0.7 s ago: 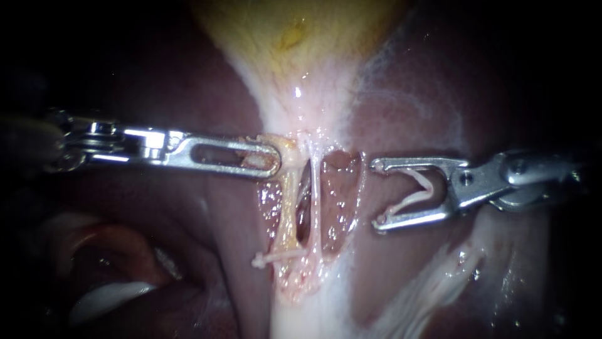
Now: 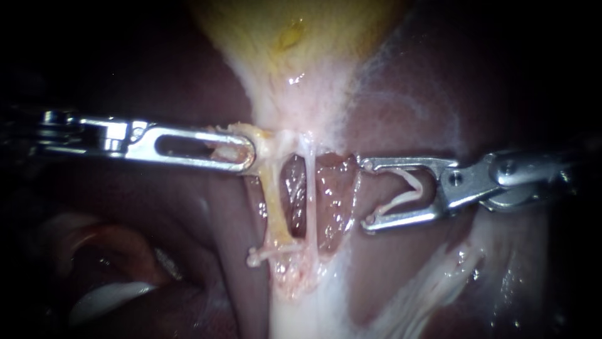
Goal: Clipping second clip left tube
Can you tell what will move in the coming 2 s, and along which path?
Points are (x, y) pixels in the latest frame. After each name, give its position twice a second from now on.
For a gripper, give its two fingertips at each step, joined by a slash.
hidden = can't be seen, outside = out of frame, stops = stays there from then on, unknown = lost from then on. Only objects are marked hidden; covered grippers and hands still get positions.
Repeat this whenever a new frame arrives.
white surgical clip: (395, 192) (349, 209) (310, 224) (286, 237) (277, 242)
right gripper: (361, 163)/(364, 227) (318, 181)/(319, 242) (281, 199)/(280, 256) (256, 214)/(255, 268) (244, 222)/(246, 273)

